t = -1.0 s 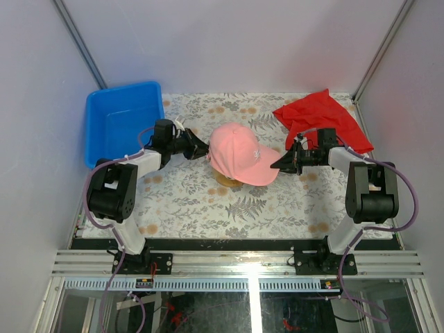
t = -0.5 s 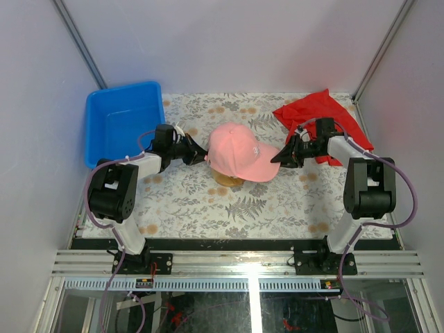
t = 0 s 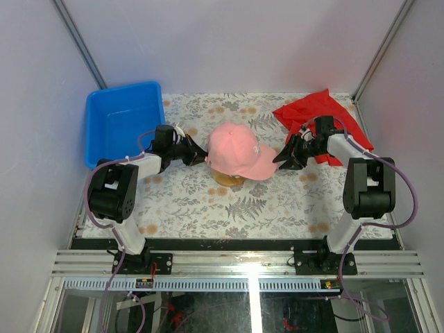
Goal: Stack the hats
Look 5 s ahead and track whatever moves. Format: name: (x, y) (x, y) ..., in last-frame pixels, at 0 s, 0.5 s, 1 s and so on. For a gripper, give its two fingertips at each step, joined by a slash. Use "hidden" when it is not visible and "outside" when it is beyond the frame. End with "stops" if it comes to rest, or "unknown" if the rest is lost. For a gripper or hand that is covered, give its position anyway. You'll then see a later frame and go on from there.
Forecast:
blue plastic bin: (126, 128) (126, 128) (126, 128) (126, 128) (126, 128) (126, 128) (129, 122) (133, 116) stops
robot's left gripper: (211, 157)/(211, 157) (210, 158)/(210, 157) (197, 155)/(204, 146) (178, 140)/(184, 132) (130, 174)/(130, 174) (94, 176)/(94, 176) (99, 177)/(99, 176) (106, 154)/(106, 153) (108, 155)/(110, 147) (106, 169)/(115, 148) (121, 183)/(138, 169)
robot's right gripper: (274, 162)/(280, 167) (273, 160)/(279, 166) (278, 157)/(285, 163) (286, 147)/(295, 153) (286, 151)/(294, 156) (284, 151)/(292, 155) (282, 151)/(290, 155) (284, 152)/(292, 157) (287, 153)/(297, 158) (281, 166)/(300, 173) (277, 171)/(294, 176)

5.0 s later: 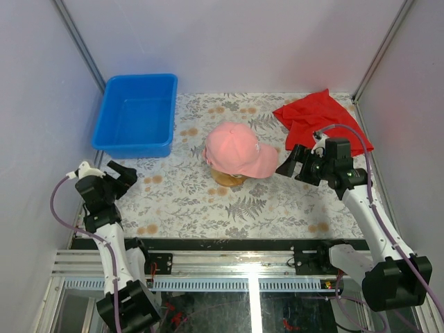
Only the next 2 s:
robot's left gripper: (121, 183)/(137, 169) (130, 193)/(150, 185) (121, 178)/(145, 175) stops
robot's right gripper: (277, 171)/(294, 177) (281, 171)/(300, 176) (301, 176)/(324, 182) (308, 187)/(332, 188) (308, 182)/(333, 182)

